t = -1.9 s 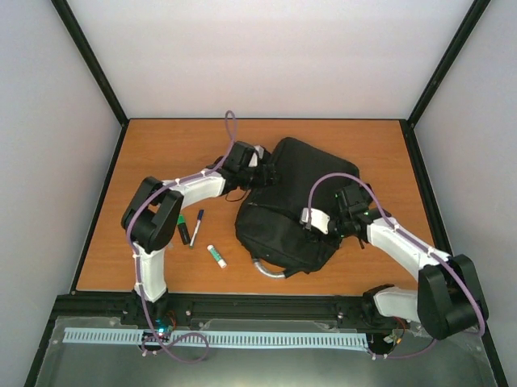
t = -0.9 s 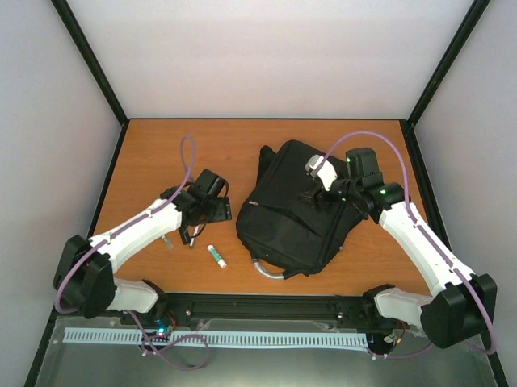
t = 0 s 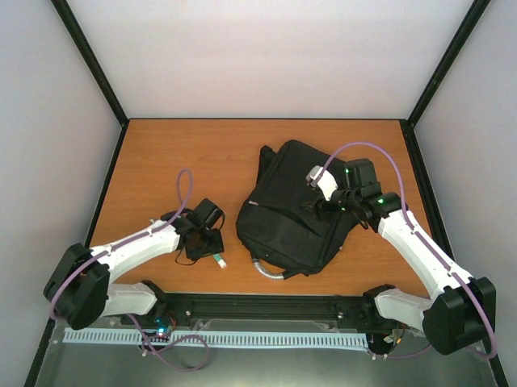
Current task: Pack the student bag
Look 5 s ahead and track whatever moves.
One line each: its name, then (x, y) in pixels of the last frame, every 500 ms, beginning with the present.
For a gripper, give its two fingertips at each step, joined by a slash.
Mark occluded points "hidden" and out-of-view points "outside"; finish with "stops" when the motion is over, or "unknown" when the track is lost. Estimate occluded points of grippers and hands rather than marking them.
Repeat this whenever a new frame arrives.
white and green glue stick: (217, 256) (216, 258) (222, 252) (224, 250) hidden hidden hidden (268, 214) (275, 217) (280, 221) (284, 218)
robot's left gripper: (206, 253)/(222, 249) (211, 256)/(220, 254) (221, 248)/(227, 248) (219, 253)/(232, 254) (219, 257)/(228, 258) (221, 257)/(226, 258) (223, 246)/(229, 246) (258, 224)/(263, 225) (272, 226)/(276, 228) (275, 232)/(279, 233) (282, 222)/(286, 224)
robot's right gripper: (301, 207)/(311, 192) (301, 207)/(311, 193) (301, 208)/(311, 193) (301, 208)/(311, 193) (301, 208)/(311, 193) (302, 207)/(312, 193) (299, 216)/(308, 202) (297, 217)/(304, 207) (296, 218)/(303, 207) (300, 208)/(300, 208) (298, 209)/(298, 209)

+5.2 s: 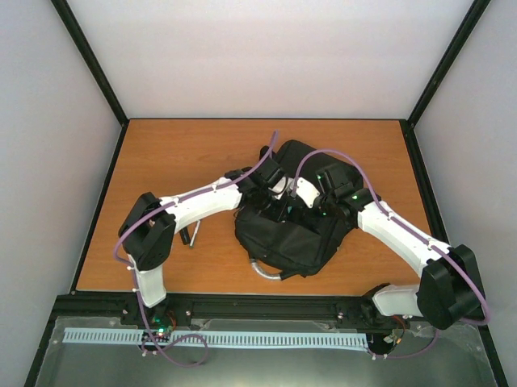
white and green glue stick: (287, 214) (284, 213) (284, 213) hidden hidden hidden hidden hidden (301, 193) hidden hidden
robot's left gripper: (283, 217)/(287, 218) (268, 208)/(283, 214) (267, 226)/(270, 227) (291, 212)/(292, 212) (289, 205)/(294, 206) (277, 209)/(298, 210) (289, 212)/(306, 208) (294, 209)/(309, 204) (251, 188)/(272, 189) (234, 232)/(253, 229) (208, 223)/(236, 218)
robot's right gripper: (298, 209)/(298, 209) (298, 210)/(298, 210) (297, 211)/(297, 211) (298, 209)/(298, 209) (300, 207)/(300, 207) (300, 208)/(300, 208) (300, 206)/(300, 206) (305, 201)/(305, 201) (315, 188)/(315, 188) (308, 201)/(308, 201) (304, 205)/(305, 205)

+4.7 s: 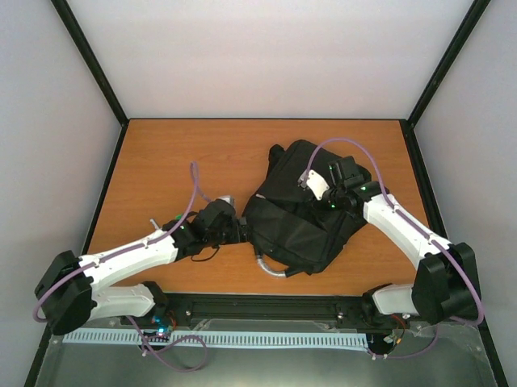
white pen with blue cap: hidden (196, 228) (196, 228) (198, 228) (200, 229) (201, 229) (206, 235) (214, 252) (218, 262) stops
robot's left gripper: (230, 231)/(252, 228) (193, 222)/(219, 215) (191, 230)/(212, 226) (191, 231)/(215, 228) (197, 232)/(215, 230) (196, 234)/(209, 232) (201, 237)/(205, 236) (215, 253)/(218, 254) (216, 272)/(219, 272) (214, 273)/(218, 274) (213, 268)/(215, 268)

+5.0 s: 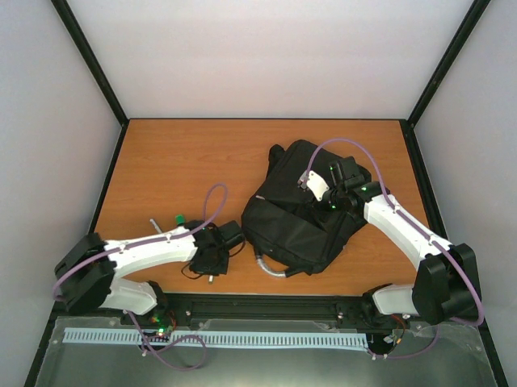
white pen with blue cap: (215, 263) (259, 225) (288, 227) (300, 228) (298, 219) (296, 211) (294, 210) (301, 204) hidden hidden hidden
robot's left gripper: (212, 270)/(215, 270) (256, 237)/(258, 237) (293, 236)/(295, 237) (295, 236)/(297, 237) (296, 224)/(298, 224) (277, 217)/(292, 223) (266, 231)/(280, 236) (276, 225)/(282, 227) (294, 213)/(296, 214) (300, 212)/(308, 214) (290, 218)/(303, 222)

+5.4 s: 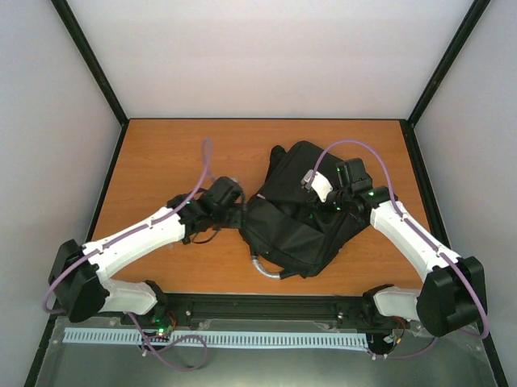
black highlighter with green cap: (183, 230) (183, 230) (186, 228) (190, 225) (214, 214) (275, 225) (288, 218) (288, 215) (288, 214) (291, 211) hidden
robot's left gripper: (226, 214)/(246, 215) (185, 225)/(200, 221) (179, 229)/(191, 225) (183, 230)/(190, 227) (211, 216)/(218, 215) (273, 227)/(279, 230) (285, 218)/(291, 221) (277, 212)/(291, 218) (269, 231)/(270, 231) (281, 228)/(281, 228) (292, 210)/(292, 210)

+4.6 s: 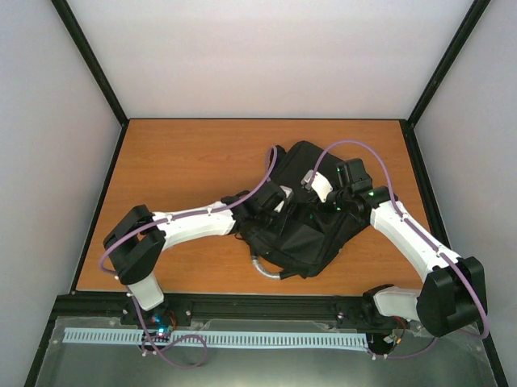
silver pen with clear cap: (162, 234) hidden hidden (162, 234) (162, 234) hidden hidden (211, 240) (218, 249) (219, 248) (227, 241)
robot's left gripper: (286, 222)/(286, 222) (293, 209)/(293, 209) (278, 219)/(284, 221) (218, 225)/(236, 224) (166, 236)/(184, 226) (160, 247)/(171, 239) (169, 239)/(172, 237) (215, 248)/(218, 247) (209, 256)/(222, 256) (214, 248)/(222, 249) (219, 244)/(221, 245)

